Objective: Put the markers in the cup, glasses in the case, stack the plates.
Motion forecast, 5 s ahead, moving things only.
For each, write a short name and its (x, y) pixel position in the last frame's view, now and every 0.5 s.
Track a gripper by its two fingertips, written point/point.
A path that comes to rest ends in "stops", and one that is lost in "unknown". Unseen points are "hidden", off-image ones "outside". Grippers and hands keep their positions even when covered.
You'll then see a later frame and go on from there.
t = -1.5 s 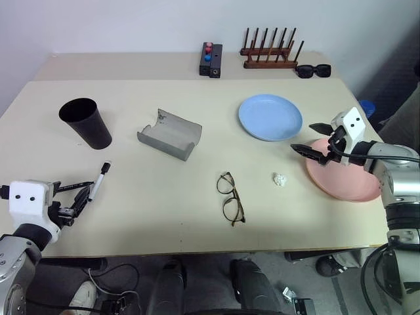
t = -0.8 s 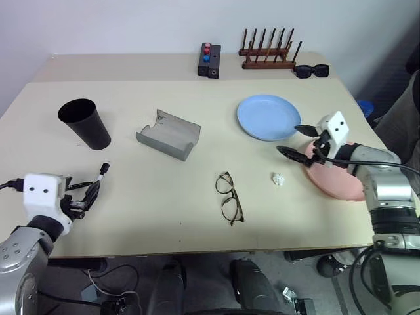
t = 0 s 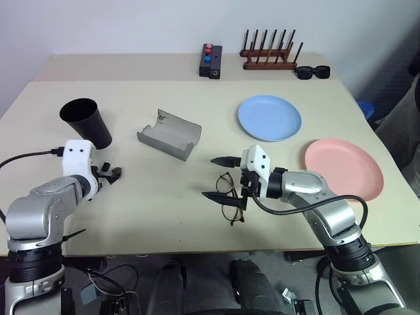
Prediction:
white marker with black cap: (99, 181) (96, 162) (94, 142) (33, 65) (64, 81) (68, 85) hidden hidden hidden hidden hidden
left gripper: (97, 179)/(113, 180) (95, 159)/(106, 161) (92, 140)/(99, 141) (31, 63)/(37, 64) (62, 81)/(68, 82) (67, 85)/(73, 86) (54, 90)/(85, 85) (0, 125)/(9, 110) (60, 174)/(79, 167) (65, 192)/(71, 176) (62, 189)/(64, 184)
right gripper: (211, 161)/(201, 193) (207, 160)/(198, 192) (204, 159)/(195, 192) (194, 129)/(180, 161) (181, 125)/(165, 157) (182, 124)/(166, 156) (181, 124)/(165, 156) (182, 124)/(165, 156) (177, 126)/(161, 159) (177, 130)/(161, 164) (177, 133)/(163, 168)

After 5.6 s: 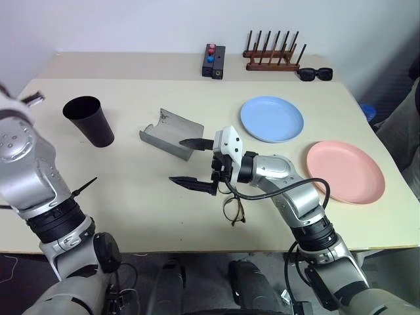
black marker with red cap: hidden (40, 60) (56, 79) (68, 91) (81, 105) (94, 119) stops
gray glasses case: (170, 135) (170, 135) (170, 135) (170, 135) (170, 135) (170, 135) (168, 136) (163, 148) (164, 180) (163, 185) (163, 185)
left gripper: (0, 79)/(0, 78) (40, 65)/(45, 65) (56, 84)/(62, 83) (80, 97)/(87, 102) (113, 112)/(125, 125) (147, 127)/(162, 149) (150, 134)/(161, 151) (161, 159)/(164, 163) (161, 188)/(162, 195) (157, 182)/(161, 199) (136, 187)/(148, 201)
right gripper: (179, 142)/(169, 178) (182, 130)/(168, 163) (190, 116)/(171, 144) (194, 117)/(176, 145) (200, 123)/(185, 153) (205, 130)/(194, 161) (223, 142)/(212, 174) (241, 143)/(230, 173) (241, 150)/(231, 180) (242, 172)/(232, 197) (241, 183)/(230, 198)

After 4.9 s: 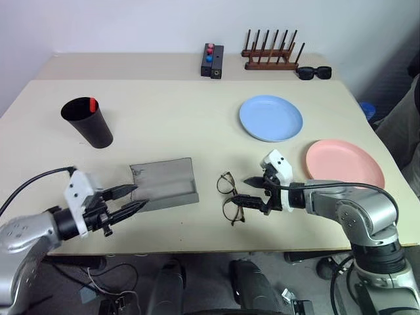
black marker with red cap: (94, 119) (94, 119) (89, 120) (85, 121) (85, 121) (85, 121) (94, 117) (90, 119) (94, 117) stops
gray glasses case: (163, 185) (163, 185) (161, 186) (158, 187) (159, 187) (161, 188) (167, 185) (165, 189) (172, 203) (172, 203) (173, 207)
tortoiseshell eyeglasses: (231, 198) (230, 198) (198, 190) (165, 181) (161, 188) (163, 195) (169, 193) (167, 197) (176, 210) stops
left gripper: (138, 186)/(149, 200) (130, 192)/(142, 205) (112, 194)/(126, 206) (94, 197)/(110, 206) (96, 202)/(111, 211) (101, 203)/(115, 213) (124, 142)/(128, 145) (152, 150)/(154, 152) (156, 179)/(157, 182) (166, 173)/(168, 176) (152, 189)/(154, 191)
right gripper: (243, 181)/(230, 199) (232, 192)/(230, 195) (199, 183)/(198, 186) (167, 174)/(166, 177) (162, 177)/(160, 186) (164, 176)/(161, 194) (189, 165)/(188, 188) (214, 166)/(211, 188) (217, 165)/(214, 188) (218, 166)/(215, 188) (217, 173)/(215, 195)

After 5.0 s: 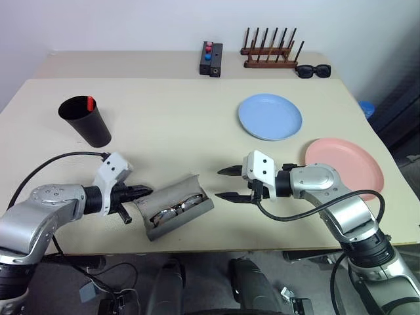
black marker with red cap: (94, 117) (94, 117) (94, 117) (94, 117) (94, 117) (101, 116) (102, 117) (104, 118) (101, 119) (98, 120) (96, 121)
gray glasses case: (173, 207) (175, 209) (177, 211) (178, 212) (178, 212) (182, 211) (183, 211) (184, 211) (182, 211) (180, 212) (178, 213)
blue plate: (270, 117) (270, 117) (270, 117) (270, 117) (274, 109) (294, 113) (322, 141) (349, 170) (348, 169) stops
left gripper: (152, 189)/(154, 191) (156, 179)/(158, 182) (161, 170)/(163, 172) (166, 165)/(168, 167) (179, 170)/(181, 173) (187, 169)/(189, 172) (193, 170)/(195, 172) (199, 171)/(201, 173) (195, 171)/(196, 174) (189, 172)/(191, 175) (173, 165)/(175, 167)
right gripper: (217, 173)/(215, 195) (230, 159)/(225, 178) (243, 144)/(236, 162) (261, 131)/(255, 143) (269, 130)/(265, 137) (283, 133)/(279, 141) (284, 149)/(279, 163) (285, 164)/(278, 184) (301, 158)/(292, 177) (324, 148)/(311, 167) (321, 142)/(307, 161)

